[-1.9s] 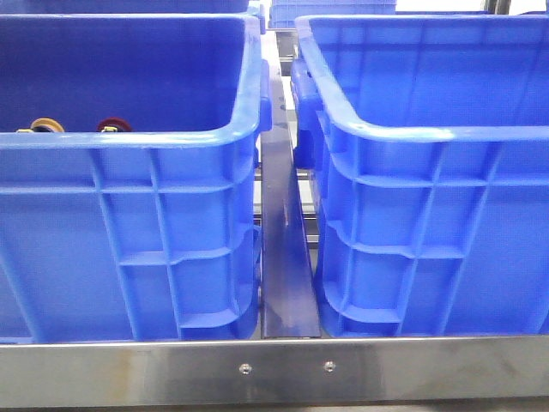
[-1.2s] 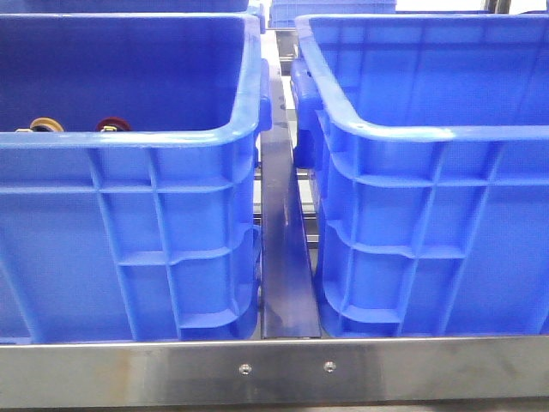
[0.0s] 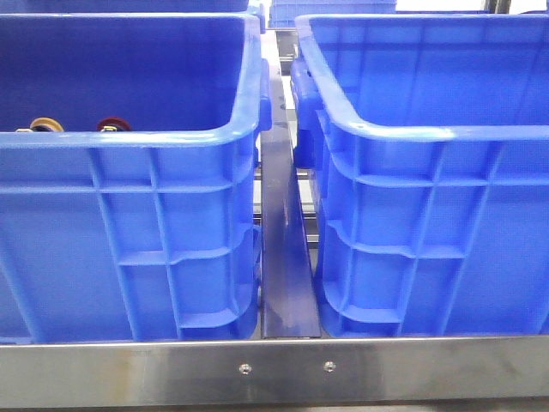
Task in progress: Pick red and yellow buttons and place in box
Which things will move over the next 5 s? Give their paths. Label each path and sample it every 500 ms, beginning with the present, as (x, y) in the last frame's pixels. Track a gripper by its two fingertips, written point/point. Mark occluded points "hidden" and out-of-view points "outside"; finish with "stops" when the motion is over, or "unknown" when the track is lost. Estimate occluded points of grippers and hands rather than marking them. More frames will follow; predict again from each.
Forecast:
yellow mushroom push button: (41, 135) (41, 135) (41, 135) (41, 135) (39, 121) (47, 19) (169, 9) (255, 10) (274, 21) stops
left gripper: outside (0, 99)/(3, 88) (0, 150)/(45, 142) (13, 156)/(39, 152) (9, 137)/(36, 132) (14, 55)/(40, 41) (135, 46)/(164, 26) (220, 54)/(251, 27) (237, 75)/(270, 41) stops

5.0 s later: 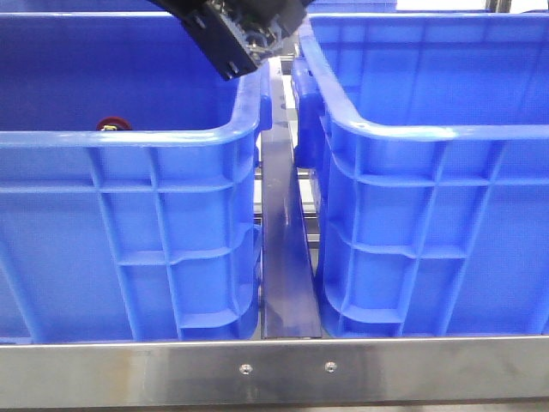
yellow mushroom push button: (274, 21) (274, 21) (274, 20) (273, 19) (271, 18) (309, 5) (440, 12) (477, 62) (438, 102) (438, 121) (439, 121)
left gripper: (238, 75)/(270, 41) (238, 75)/(270, 41) (238, 74)/(270, 40) (237, 73)/(270, 39) (234, 73)/(268, 39) (205, 41)/(253, 15) (199, 26)/(250, 0) (199, 24)/(250, 0) (200, 21)/(251, 0) stops
right gripper: outside outside outside (299, 0)/(299, 0) (297, 0)/(297, 0) (307, 0)/(307, 0) outside (479, 27)/(486, 15) (430, 82)/(437, 69) (429, 100)/(435, 84) (437, 83)/(445, 60)

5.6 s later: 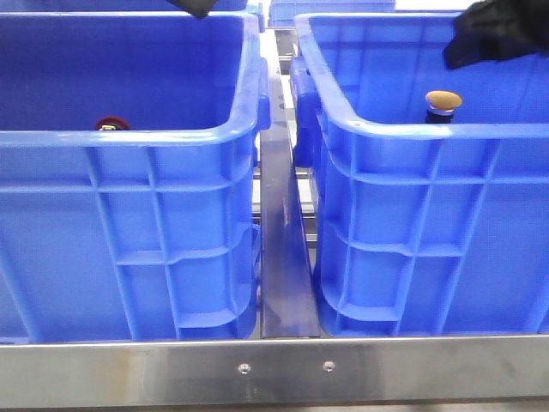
red mushroom push button: (112, 134) (112, 134) (112, 134) (112, 132) (113, 128) (121, 108) (168, 33) (255, 3) (262, 11) (269, 19) (272, 22)
left gripper: (202, 15)/(251, 0) (58, 62)/(125, 47) (31, 108)/(104, 94) (61, 131)/(123, 120) (77, 139)/(120, 131) (96, 133)/(125, 125) (145, 75)/(174, 54) (240, 37)/(268, 7) (242, 52)/(271, 19) (243, 66)/(273, 31) (243, 71)/(274, 36)
right gripper: (447, 64)/(457, 30) (473, 43)/(474, 22) (483, 35)/(481, 19) (479, 33)/(477, 17) (471, 31)/(469, 14) (465, 28)/(463, 11) (463, 26)/(460, 9) (453, 18)/(452, 0) (395, 10)/(398, 0) (336, 3)/(343, 0) (309, 2)/(316, 0)

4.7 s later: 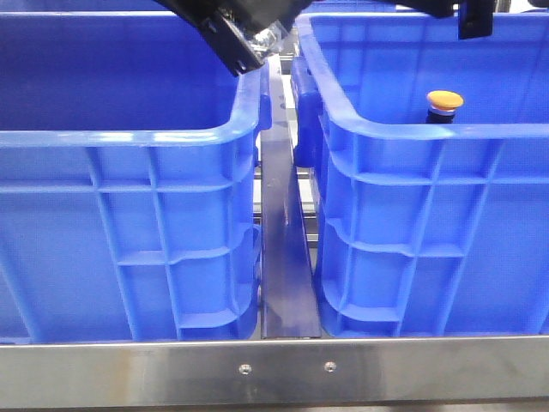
red mushroom push button: (272, 22) (272, 22) (272, 21) (331, 26) (430, 35) (513, 54) (528, 112) (522, 106) hidden hidden hidden
left gripper: (244, 72)/(274, 36) (243, 71)/(274, 35) (243, 70)/(274, 35) (236, 68)/(275, 30) (226, 66)/(276, 23) (217, 63)/(276, 18) (218, 63)/(278, 16) (218, 63)/(278, 16) (218, 63)/(278, 17) (218, 63)/(278, 17) (216, 65)/(274, 20)
right gripper: (313, 0)/(322, 0) (306, 4)/(312, 0) (299, 7)/(302, 0) (351, 7)/(355, 0) (443, 6)/(448, 0) (516, 19)/(523, 13) (514, 91)/(521, 80) (508, 85)/(515, 74) (507, 104)/(514, 93) (507, 115)/(514, 104) (518, 100)/(521, 85)

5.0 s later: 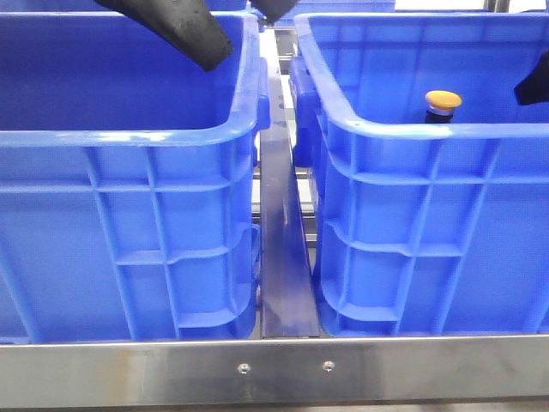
left gripper: (216, 65)/(274, 20) (118, 65)/(174, 29) (20, 64)/(74, 38) outside outside outside outside outside outside outside outside

